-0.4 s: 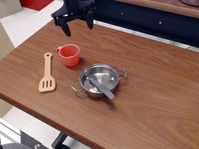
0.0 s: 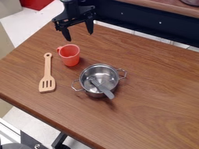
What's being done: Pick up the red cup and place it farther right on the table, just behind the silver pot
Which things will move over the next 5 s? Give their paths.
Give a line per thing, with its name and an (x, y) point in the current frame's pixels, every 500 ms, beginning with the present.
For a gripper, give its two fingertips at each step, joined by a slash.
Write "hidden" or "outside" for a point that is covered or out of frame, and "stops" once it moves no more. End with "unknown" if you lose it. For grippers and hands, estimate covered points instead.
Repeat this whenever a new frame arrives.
red cup: (69, 55) (69, 55) (69, 55) (69, 55) (69, 55) (70, 55) (71, 55) (77, 52) (93, 42) (111, 46) (115, 51)
black robot gripper: (70, 41)/(91, 34) (62, 46)/(83, 39) (55, 52)/(75, 44) (48, 57)/(67, 49) (49, 62)/(66, 54) (54, 64)/(68, 57) (60, 61)/(67, 57) (68, 58)/(72, 54) (83, 47)/(87, 44) (102, 51)/(106, 47) (106, 55)/(111, 52)

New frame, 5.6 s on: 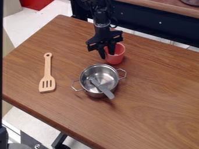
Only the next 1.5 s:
black robot gripper: (104, 59)/(112, 55) (98, 58)/(116, 51) (90, 49)/(109, 42) (80, 45)/(100, 37)

